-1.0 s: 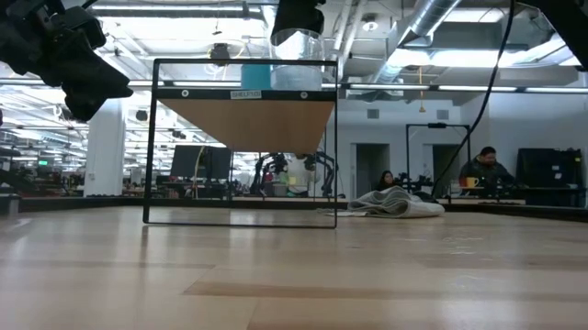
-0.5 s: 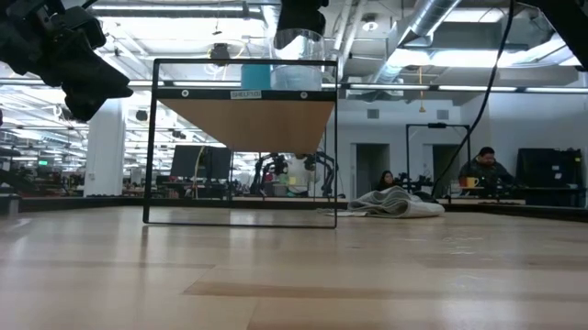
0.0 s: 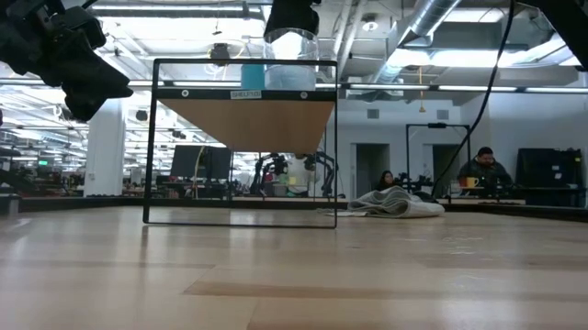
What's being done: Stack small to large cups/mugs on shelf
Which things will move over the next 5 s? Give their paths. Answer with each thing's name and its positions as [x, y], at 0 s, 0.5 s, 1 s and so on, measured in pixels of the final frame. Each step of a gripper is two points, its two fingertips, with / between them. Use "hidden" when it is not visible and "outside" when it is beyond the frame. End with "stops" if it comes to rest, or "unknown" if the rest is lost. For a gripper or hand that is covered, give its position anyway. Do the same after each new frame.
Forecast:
large clear plastic cup: [290, 62] [285, 62] [279, 61] [272, 61] [265, 61] stops
robot's left gripper: [130, 94]/[127, 85] [130, 94]/[127, 85] [130, 94]/[127, 85] [130, 94]/[127, 86] [130, 94]/[127, 86] [134, 87]/[130, 78] [146, 60]/[143, 52] [149, 68]/[148, 61] [149, 75]/[150, 70] [146, 87]/[148, 82] [156, 102]/[158, 98]
robot's right gripper: [267, 37]/[267, 38] [268, 39]/[268, 39] [268, 43]/[268, 43] [251, 54]/[251, 54] [260, 24]/[260, 25] outside outside [384, 42]/[384, 42] [418, 87]/[418, 88] [423, 103]/[423, 103] [427, 113]/[427, 114]

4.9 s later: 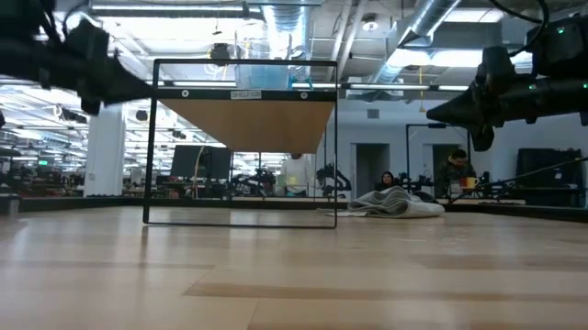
robot's left gripper: [153, 90]/[155, 87] [157, 109]/[157, 109] [157, 117]/[158, 117] [157, 118]/[158, 117] [157, 118]/[158, 117] [158, 129]/[158, 129] stops
robot's right gripper: [426, 113]/[426, 113] [429, 125]/[429, 125] [434, 142]/[434, 143] [440, 137]/[440, 137] [447, 113]/[447, 113] stops

